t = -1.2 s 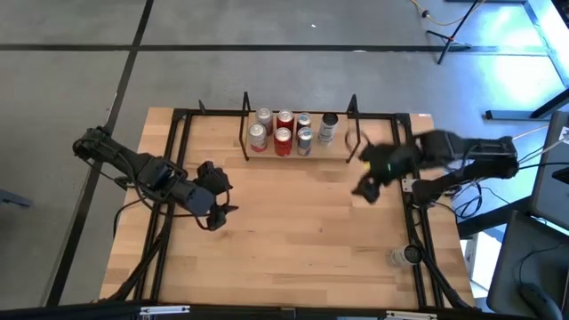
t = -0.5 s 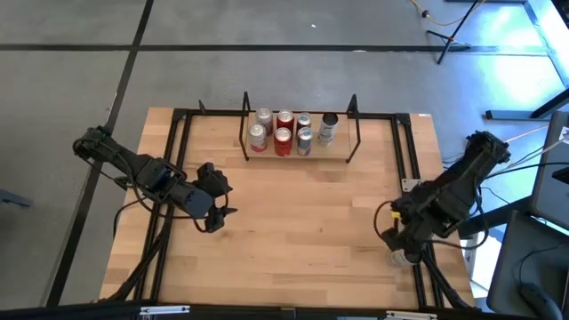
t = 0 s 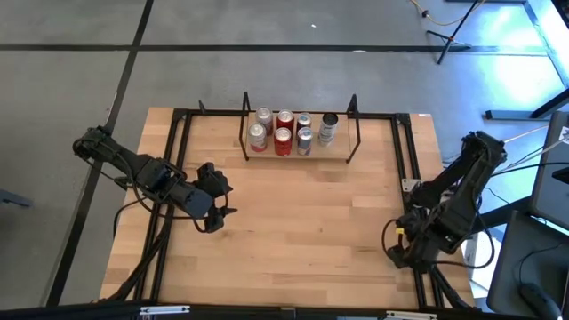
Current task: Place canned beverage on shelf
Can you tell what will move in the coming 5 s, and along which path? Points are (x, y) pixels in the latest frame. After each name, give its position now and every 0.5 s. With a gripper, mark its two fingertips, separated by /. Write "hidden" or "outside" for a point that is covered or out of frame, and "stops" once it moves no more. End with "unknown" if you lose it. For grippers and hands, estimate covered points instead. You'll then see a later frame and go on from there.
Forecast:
robot's right gripper: (402, 262)/(421, 253) (400, 262)/(416, 253) (371, 246)/(379, 236) (341, 195)/(345, 182) (346, 205)/(345, 192) (344, 212)/(344, 191) (353, 193)/(358, 175) (353, 203)/(360, 190) (342, 204)/(349, 188) (335, 210)/(344, 191) (334, 207)/(339, 196)

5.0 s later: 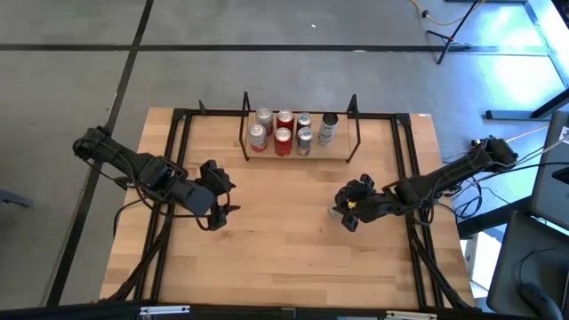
white can with black top: (340, 205) (332, 170) (329, 144) (328, 141) stops
robot's left gripper: (236, 188)/(240, 207) (236, 188)/(240, 207) (237, 188)/(241, 207) (237, 187)/(241, 206) (237, 187)/(242, 206) (241, 197)/(242, 212) (233, 212)/(233, 213) (218, 194)/(218, 194) (221, 197)/(221, 198) stops
robot's right gripper: (334, 207)/(339, 196) (327, 169)/(334, 159) (325, 141)/(333, 133) (322, 134)/(330, 127) (319, 136)/(333, 122) (312, 148)/(318, 131) (321, 160)/(321, 160) (342, 169)/(342, 167) (345, 177)/(346, 176) (360, 183)/(360, 181) (358, 186)/(358, 184)

